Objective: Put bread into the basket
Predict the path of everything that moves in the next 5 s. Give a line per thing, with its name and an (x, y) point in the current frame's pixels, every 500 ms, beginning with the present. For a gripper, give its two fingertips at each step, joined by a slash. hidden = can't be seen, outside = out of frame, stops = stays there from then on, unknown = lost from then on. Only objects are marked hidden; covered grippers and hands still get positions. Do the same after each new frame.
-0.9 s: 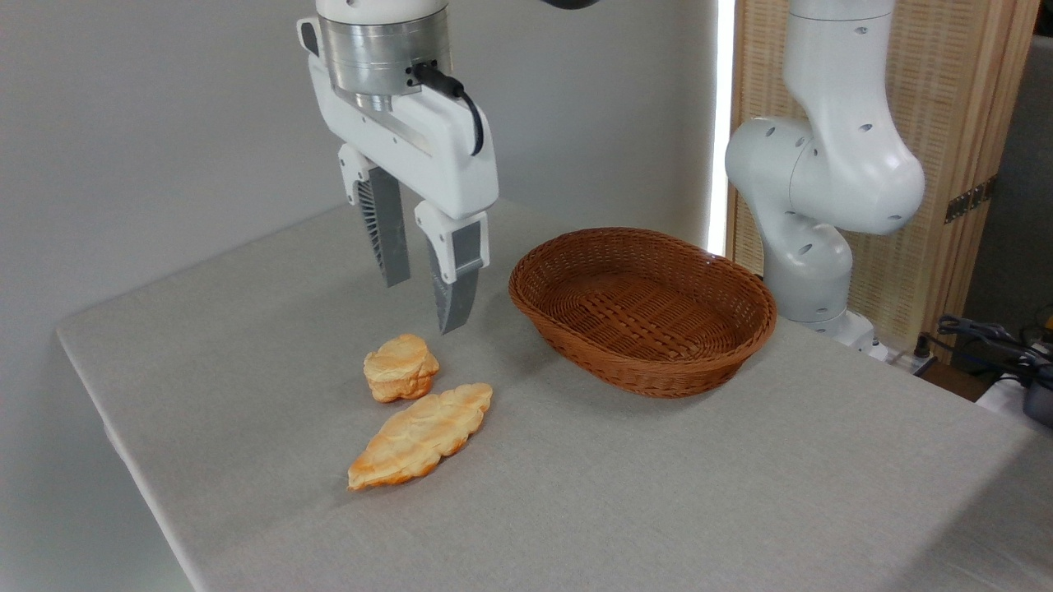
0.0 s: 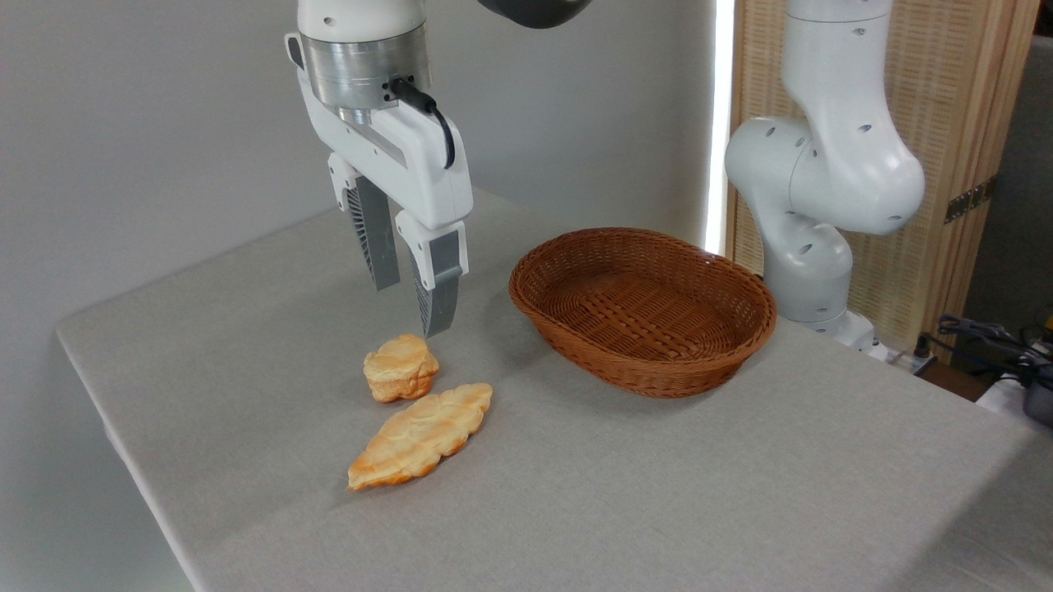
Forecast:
small round bread roll: (401, 368) (401, 368) (401, 368) (401, 368) (401, 368) (401, 368) (401, 368) (401, 368) (401, 370) (395, 365) (431, 296)
robot gripper: (436, 335)/(387, 288) (432, 331)/(385, 285) (433, 327)/(388, 281) (434, 328)/(391, 282) (424, 345)/(389, 300) (408, 364)/(387, 323) (403, 383)/(392, 340) (406, 390)/(395, 345) (405, 386)/(397, 355) (400, 377)/(388, 352) (438, 306)/(423, 286)

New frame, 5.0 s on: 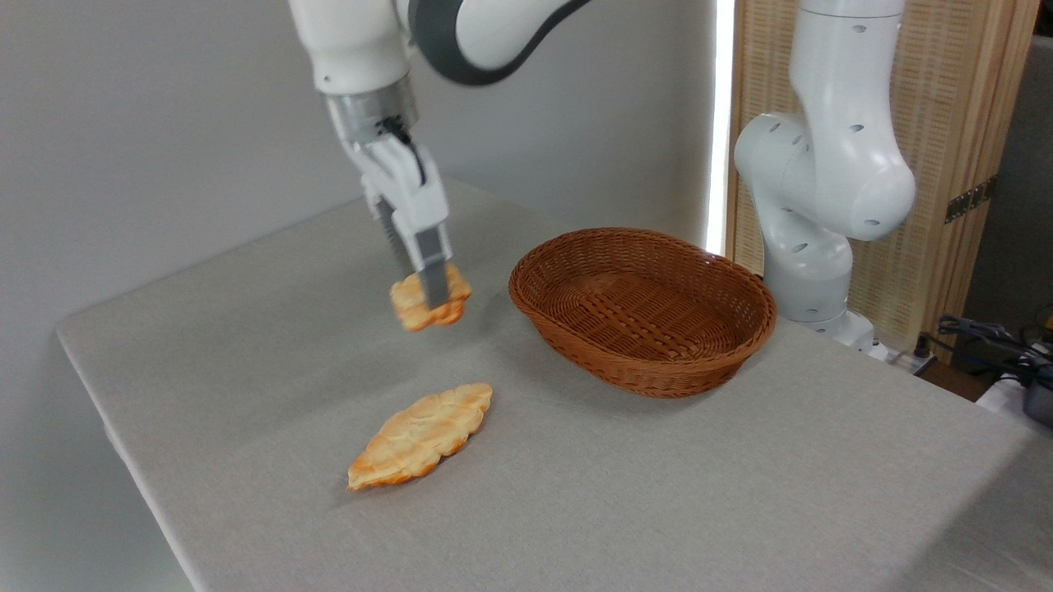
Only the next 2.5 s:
small round bread roll: (431, 296) (523, 253) (574, 257) (573, 257) (605, 282) (611, 298)
robot gripper: (438, 306)/(423, 286) (533, 260)/(515, 245) (584, 265)/(568, 250) (583, 265)/(568, 250) (574, 268)/(550, 244) (521, 275)/(489, 242)

